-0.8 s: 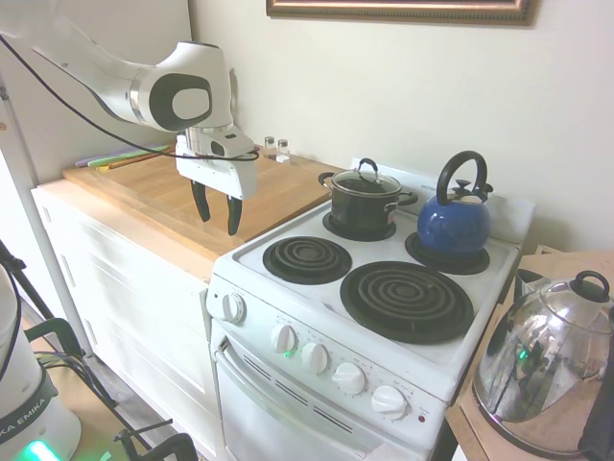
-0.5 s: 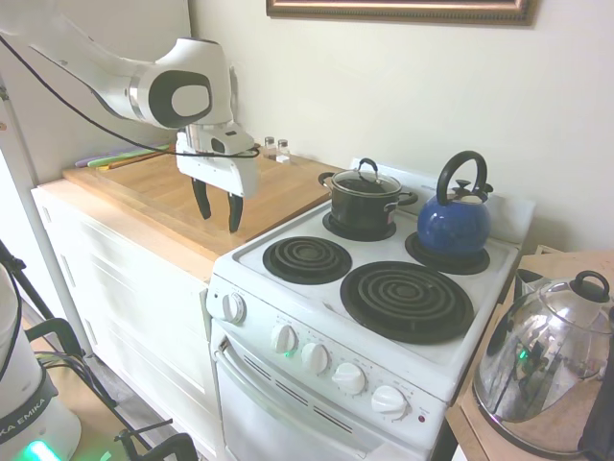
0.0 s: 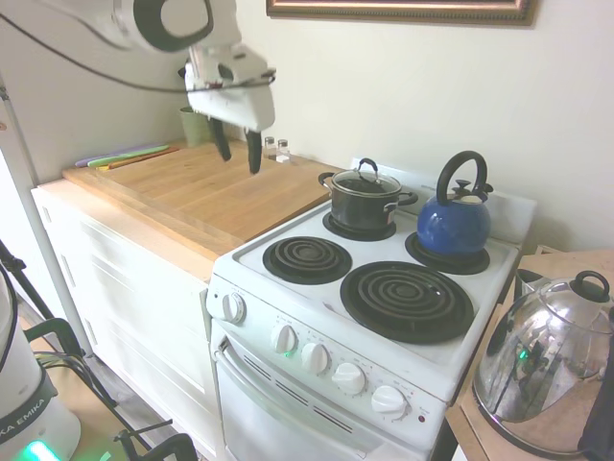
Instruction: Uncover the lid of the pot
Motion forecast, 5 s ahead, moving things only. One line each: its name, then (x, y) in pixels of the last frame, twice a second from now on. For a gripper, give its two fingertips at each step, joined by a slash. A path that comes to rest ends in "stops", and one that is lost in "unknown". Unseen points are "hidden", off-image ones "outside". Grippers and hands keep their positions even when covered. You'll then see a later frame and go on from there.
glass pot lid: (366, 180) (366, 180) (366, 180) (366, 180) (366, 180) (366, 180) (367, 180) (370, 180) (362, 166) (322, 151) (259, 179)
gripper: (258, 168)/(232, 156) (326, 131)/(293, 125) (366, 137)/(330, 138) (384, 157)/(350, 156) (387, 168)/(354, 166) (384, 168)/(356, 167) (377, 165)/(363, 165) (373, 165)/(372, 165) (372, 152)/(372, 152) (327, 132)/(327, 132) (257, 154)/(257, 154)

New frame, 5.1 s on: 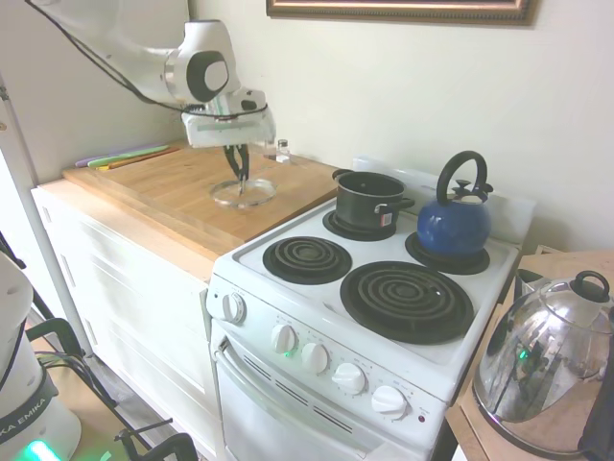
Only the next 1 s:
glass pot lid: (243, 191) (226, 209) (226, 211)
gripper: (248, 169)/(248, 169) (224, 196)/(224, 196) (226, 196)/(226, 196)

